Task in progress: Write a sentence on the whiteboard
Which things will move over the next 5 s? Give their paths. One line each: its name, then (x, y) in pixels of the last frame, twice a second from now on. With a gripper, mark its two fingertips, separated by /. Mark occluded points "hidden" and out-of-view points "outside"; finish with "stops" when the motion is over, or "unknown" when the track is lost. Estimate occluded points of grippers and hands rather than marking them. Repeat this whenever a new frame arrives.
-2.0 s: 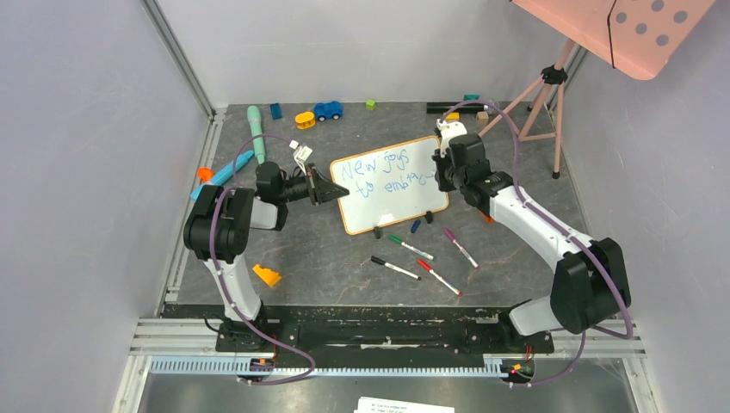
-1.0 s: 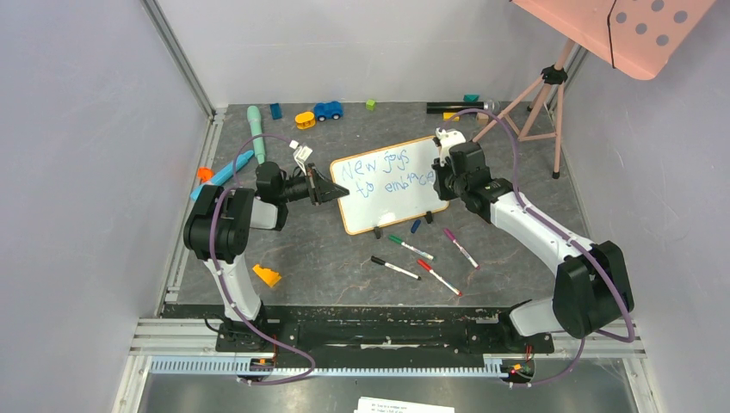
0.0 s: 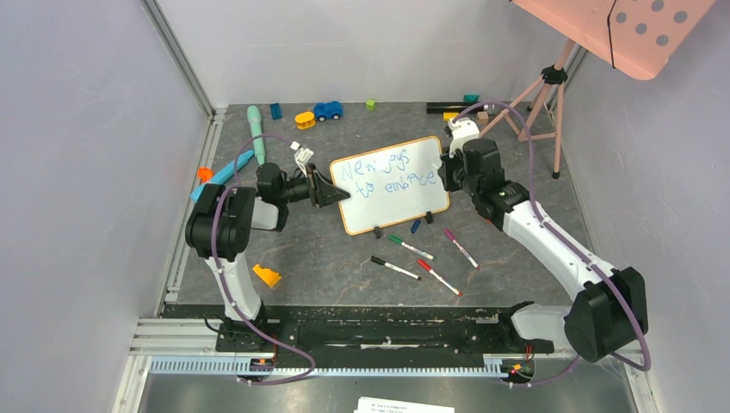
blue marker with white barrel: (448, 175) (448, 174) (447, 173) (445, 173) (447, 173) (456, 185) (466, 199) (477, 214) (481, 211) (483, 206) (485, 202)
robot's left gripper: (347, 190)/(350, 194) (343, 189)/(345, 194) (341, 193)/(345, 204) (326, 199)/(338, 213) (313, 197)/(330, 209) (287, 188)/(309, 187) (318, 207)/(341, 204) (364, 234)/(393, 241) (401, 238)/(424, 247) (414, 231)/(432, 238) (406, 225)/(424, 230)
robot's right gripper: (442, 170)/(443, 170) (441, 169)/(443, 168) (441, 168)/(443, 168) (440, 169)/(441, 168) (440, 169)/(442, 168) (445, 184)/(447, 183) (452, 199)/(453, 199) (471, 208)/(473, 208) (477, 210)/(478, 210) (482, 202)/(483, 202) (484, 197)/(486, 197)

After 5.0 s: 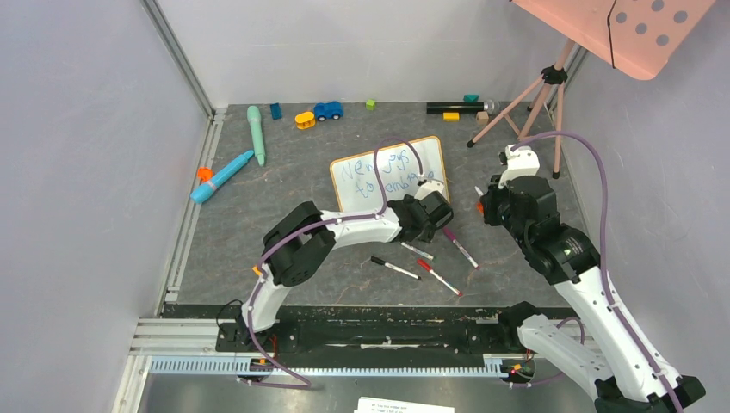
blue marker with white barrel: (485, 202) (486, 202) (483, 206) (470, 205) (455, 196) stops
blue marker cap: hidden hidden (419, 232) (422, 198) (428, 177) stops
robot's left gripper: (407, 225)/(424, 231) (410, 221)/(421, 224) (421, 228)/(421, 228) (419, 177)/(419, 177) (428, 170)/(428, 170) stops
robot's right gripper: (484, 197)/(486, 197) (485, 197)/(486, 196) (483, 200)/(485, 200) (470, 206)/(471, 206) (452, 195)/(454, 195) stops

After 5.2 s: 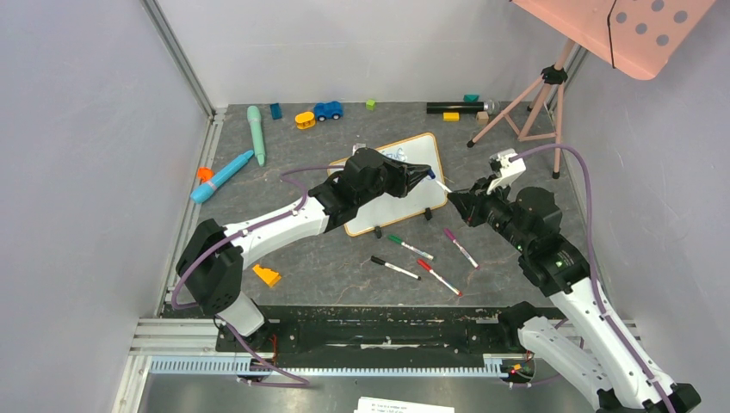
blue marker with white barrel: (452, 193) (451, 193) (451, 193) (451, 193) (451, 193) (451, 193) (449, 186) (444, 184) (439, 203) (434, 227) (427, 254)
blue marker cap: (431, 173) (431, 173) (431, 173) (430, 174) (431, 175) (432, 177) (432, 172) (429, 170) (423, 192) (417, 219) (412, 243)
robot's left gripper: (427, 168)/(427, 168) (427, 168)/(427, 168) (427, 168)/(427, 168) (427, 169)/(427, 169) (428, 171)/(428, 171) (430, 172)/(430, 172) (430, 170)/(430, 170) (427, 166)/(427, 166) (427, 196)/(436, 177) (364, 210)/(386, 192) (312, 217)/(344, 212)
robot's right gripper: (450, 192)/(452, 192) (450, 193)/(451, 192) (449, 193)/(451, 192) (449, 193)/(451, 192) (449, 192)/(450, 192) (449, 192)/(450, 191) (445, 182)/(446, 182) (439, 176)/(441, 176) (435, 184)/(437, 184) (432, 233)/(433, 233) (421, 245)/(431, 243)

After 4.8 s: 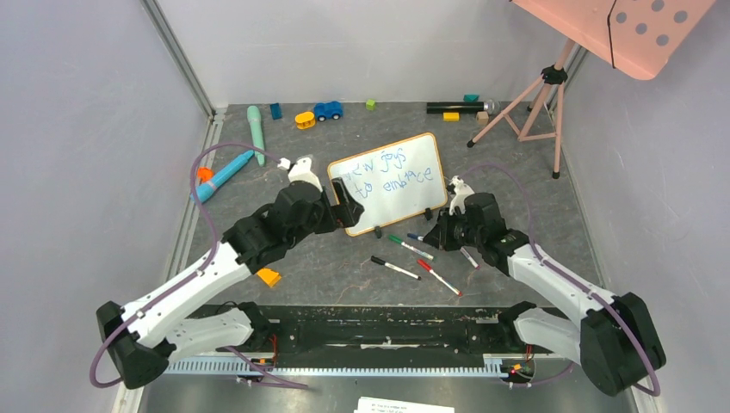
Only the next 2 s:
blue marker with white barrel: (431, 242) (435, 253) (444, 251) stops
blue marker cap: (413, 236) (423, 239) (435, 235) stops
robot's left gripper: (330, 213)/(360, 207) (296, 227)/(328, 221) (266, 222)/(297, 215) (255, 214)/(285, 209) (255, 201)/(285, 197)
robot's right gripper: (424, 239)/(426, 239) (423, 245)/(445, 241) (467, 215)/(497, 216) (493, 220)/(523, 225) (487, 211)/(517, 212)

